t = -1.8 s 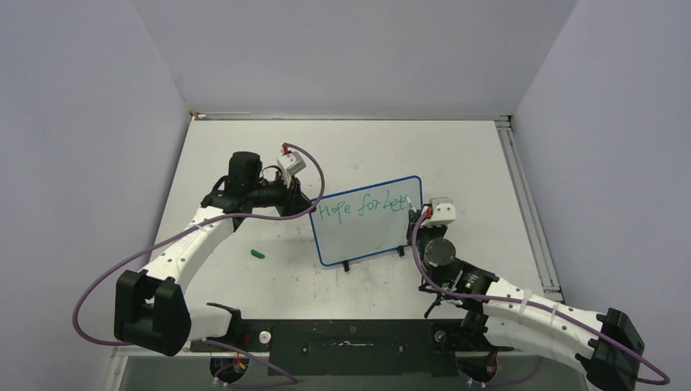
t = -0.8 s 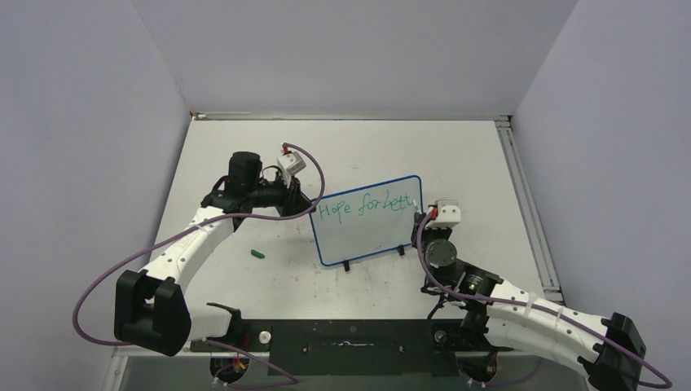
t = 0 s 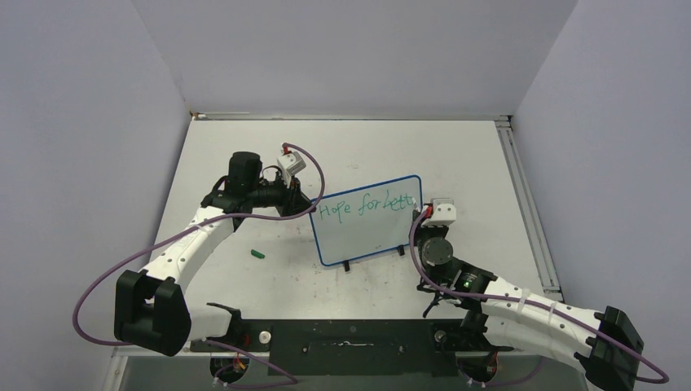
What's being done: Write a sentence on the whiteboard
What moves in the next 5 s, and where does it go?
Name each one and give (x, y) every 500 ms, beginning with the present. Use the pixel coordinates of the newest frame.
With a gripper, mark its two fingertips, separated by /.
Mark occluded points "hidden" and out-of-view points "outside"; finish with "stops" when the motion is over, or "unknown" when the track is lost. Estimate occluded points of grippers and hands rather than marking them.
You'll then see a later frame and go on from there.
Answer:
white marker pen: (416, 213) (416, 208) (417, 210) (419, 212) (419, 209) (419, 204) (419, 204) (418, 206) (417, 208) (419, 202) (422, 200)

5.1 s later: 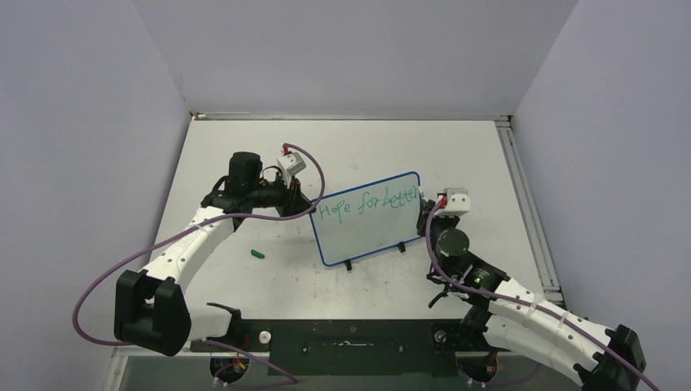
white marker pen: (423, 200) (402, 212) (382, 226) (361, 241) (348, 250) (344, 249) (340, 249) (342, 254) (343, 247) stops
robot's right gripper: (424, 200)/(429, 200) (401, 214)/(406, 212) (365, 254)/(369, 252) (355, 256)/(359, 254) (346, 252)/(350, 249) (343, 249)/(347, 246) (340, 251)/(344, 248) (340, 254)/(345, 251) (343, 248)/(347, 246) stops

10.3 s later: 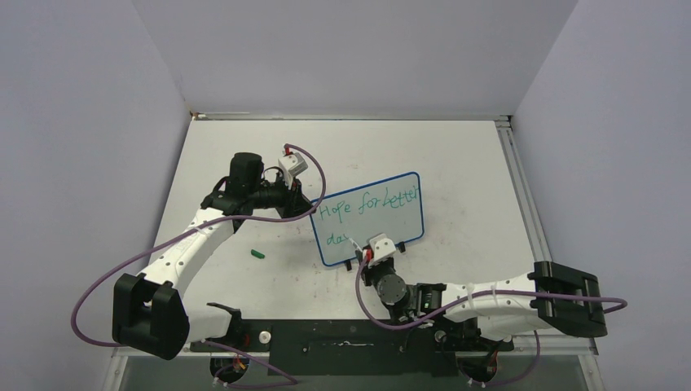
robot's right gripper: (358, 250)/(362, 248) (359, 245)/(364, 243) (356, 249)/(361, 247) (349, 263)/(353, 260) (361, 247)/(365, 244) (364, 242)/(369, 240) (363, 244)/(367, 242) (364, 247)/(369, 245) stops

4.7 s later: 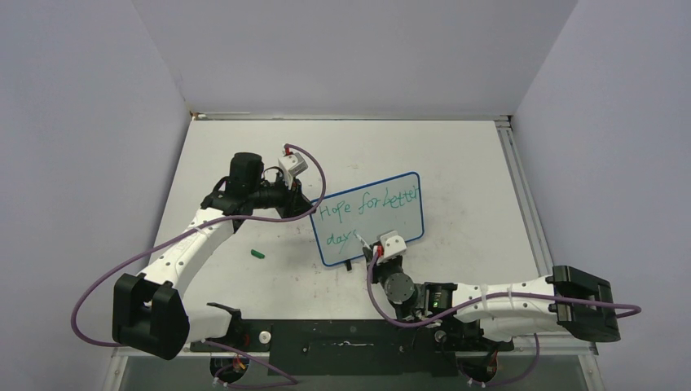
white marker pen: (365, 245) (365, 248) (364, 250) (364, 249) (369, 246) (370, 249) (376, 235) (398, 181) (413, 153) (420, 156) (424, 157)
robot's left gripper: (313, 206)/(315, 209) (313, 206)/(315, 209) (313, 206)/(315, 209) (313, 206)/(315, 209) (313, 206)/(315, 209) (313, 206)/(315, 209) (312, 206)/(316, 211) (289, 207)/(309, 222) (246, 228)/(271, 216) (245, 256)/(260, 244) (250, 254)/(256, 249)
robot's right gripper: (365, 247)/(369, 245) (361, 251)/(366, 249) (361, 251)/(366, 249) (364, 250)/(369, 248) (368, 247)/(373, 245) (369, 250)/(374, 248) (373, 241)/(378, 239) (387, 189)/(392, 187) (413, 155)/(418, 154) (426, 156)/(431, 155) (425, 160)/(430, 159)

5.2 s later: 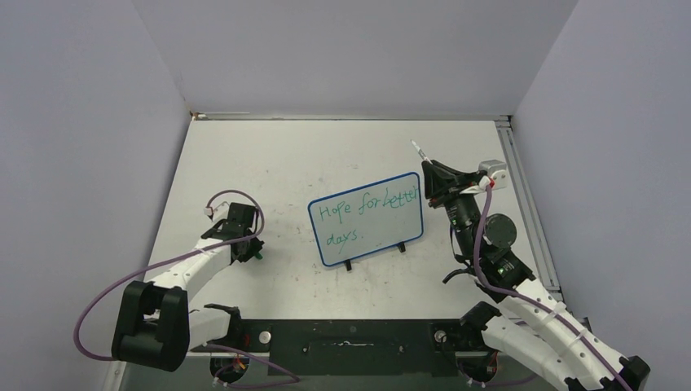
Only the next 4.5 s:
white marker pen: (424, 157) (390, 178) (345, 220) (316, 246) (311, 243) (308, 241) (307, 240) (308, 240) (306, 237) (303, 227)
green marker cap: (257, 254) (263, 239) (272, 224) (278, 219) (282, 222) (286, 223) (290, 225) (292, 226) (293, 222) (294, 212)
robot's left gripper: (252, 251)/(254, 249) (256, 233)/(258, 231) (269, 215)/(269, 213) (273, 218)/(273, 216) (278, 221)/(277, 219) (281, 222)/(281, 220) (285, 223)/(285, 221) (288, 225)/(288, 222) (288, 223)/(288, 220) (289, 214)/(289, 213)
robot's right gripper: (426, 161)/(431, 160) (401, 175)/(405, 172) (328, 244)/(332, 239) (316, 251)/(320, 247) (308, 245)/(312, 241) (307, 244)/(311, 240) (309, 243)/(313, 239) (307, 242)/(312, 238) (302, 238)/(307, 234) (303, 229)/(307, 226)

